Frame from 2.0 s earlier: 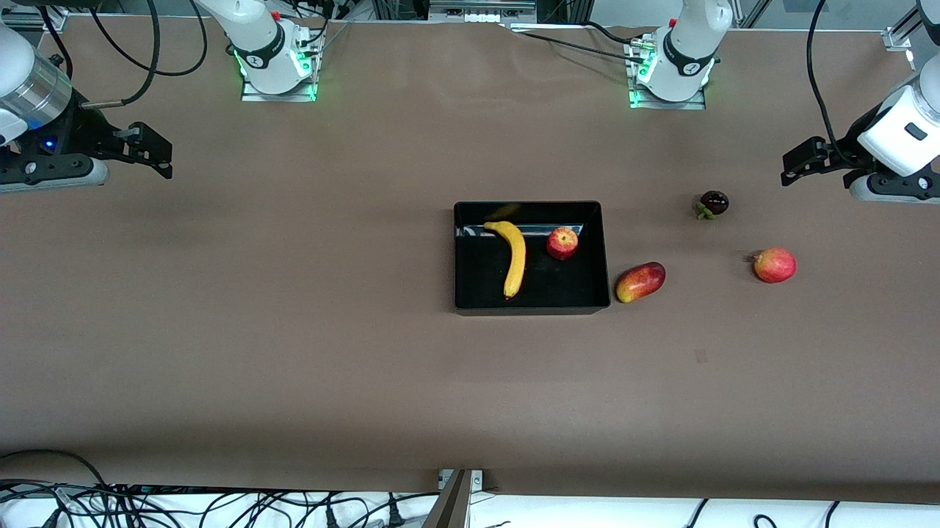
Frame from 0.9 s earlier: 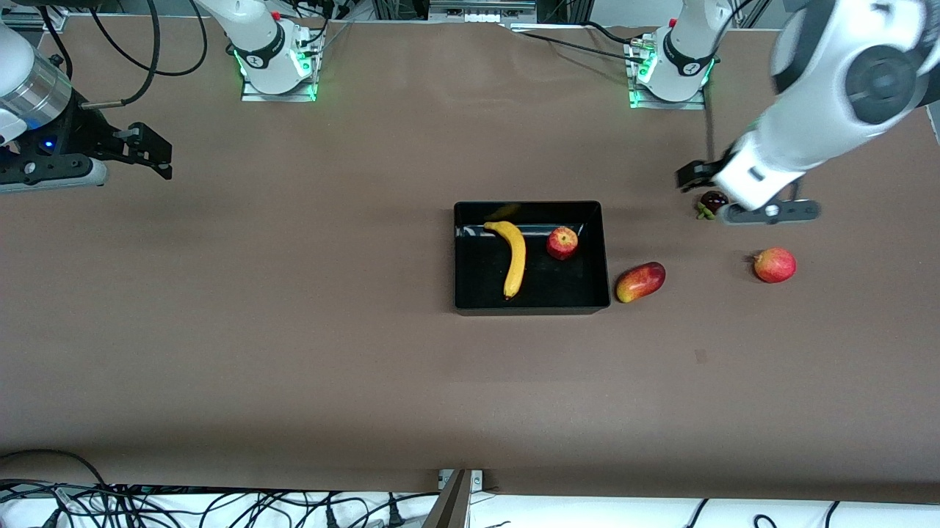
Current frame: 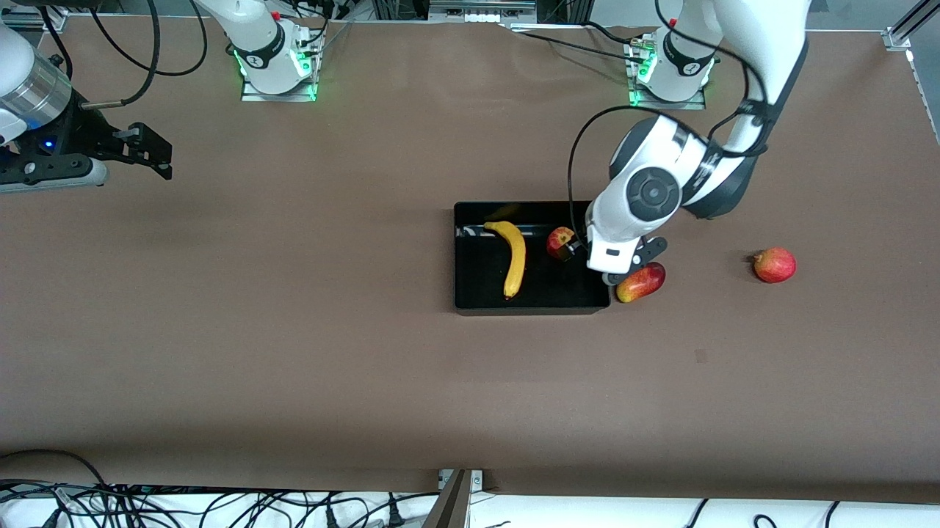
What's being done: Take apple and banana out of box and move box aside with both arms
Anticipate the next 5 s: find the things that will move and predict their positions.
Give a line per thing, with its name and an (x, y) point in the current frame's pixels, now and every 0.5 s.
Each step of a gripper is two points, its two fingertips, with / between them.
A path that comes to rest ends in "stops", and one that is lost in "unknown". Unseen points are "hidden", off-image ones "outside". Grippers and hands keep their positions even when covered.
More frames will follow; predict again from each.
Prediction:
red apple: (562, 242) (562, 242) (562, 242) (605, 233) (650, 225) (694, 216) (682, 220) (669, 224) stops
robot's left gripper: (566, 249)/(599, 225) (551, 253)/(582, 231) (549, 251)/(579, 230) (557, 251)/(580, 234) (623, 229)/(653, 214) (675, 215)/(707, 214) (660, 217)/(688, 218) (655, 221)/(692, 224) (633, 218)/(678, 228) (517, 229)/(557, 239) (493, 245)/(530, 252)

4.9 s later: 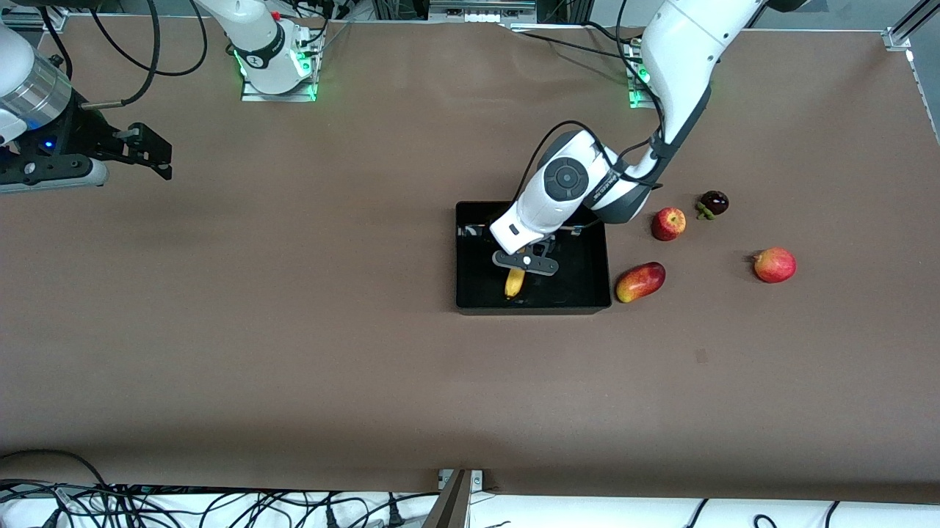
yellow banana: (513, 257) (511, 257) (507, 258) (531, 253) (623, 260) (713, 269) (712, 275) stops
robot's left gripper: (492, 243)/(529, 250) (495, 253)/(525, 257) (502, 259)/(516, 261) (528, 253)/(543, 253) (623, 262)/(640, 266) (711, 274)/(725, 283) (706, 278)/(718, 286) (700, 275)/(721, 290) (744, 248)/(785, 270) (769, 220)/(822, 234) (770, 186)/(830, 195)
robot's right gripper: (106, 181)/(168, 176) (106, 182)/(168, 176) (106, 182)/(168, 176) (106, 182)/(168, 176) (104, 182)/(166, 177) (103, 184)/(165, 178) (109, 185)/(170, 179) (149, 179)/(208, 169) (219, 188)/(272, 174) (336, 212)/(384, 203) (421, 225)/(462, 220)

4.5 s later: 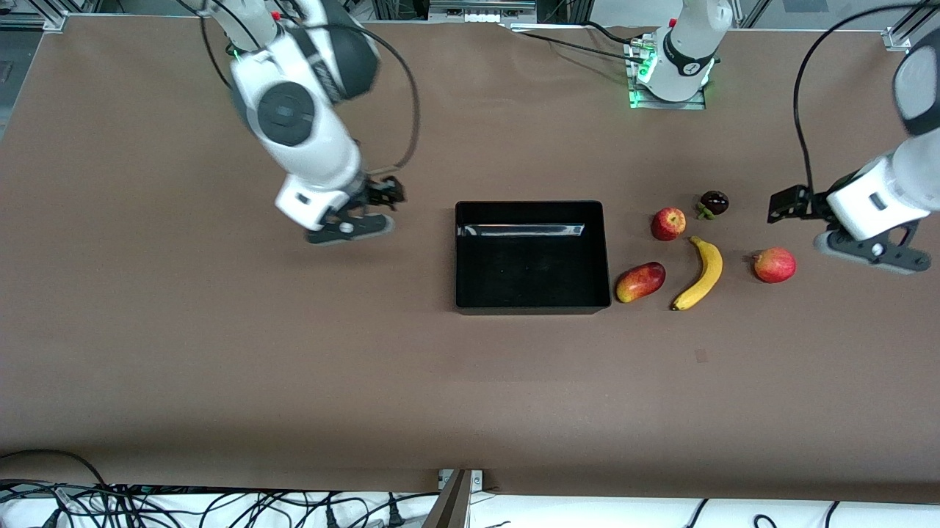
black box: (532, 258) (532, 258) (532, 258) (530, 259) (522, 266) (425, 278) (321, 277) (292, 271) (283, 264) stops
robot's left gripper: (771, 218)/(825, 231) (771, 186)/(830, 194) (774, 185)/(832, 189) (774, 178)/(832, 182) (778, 179)/(835, 181) (769, 182)/(825, 185) (764, 182)/(820, 186) stops
robot's right gripper: (346, 215)/(392, 206) (424, 226)/(465, 221) (438, 238)/(475, 234) (451, 245)/(464, 244) (448, 253)/(450, 253) (358, 265)/(360, 265) (235, 272)/(237, 272) (204, 260)/(206, 260) (202, 255)/(212, 254) (160, 259)/(200, 251) (105, 198)/(160, 188)

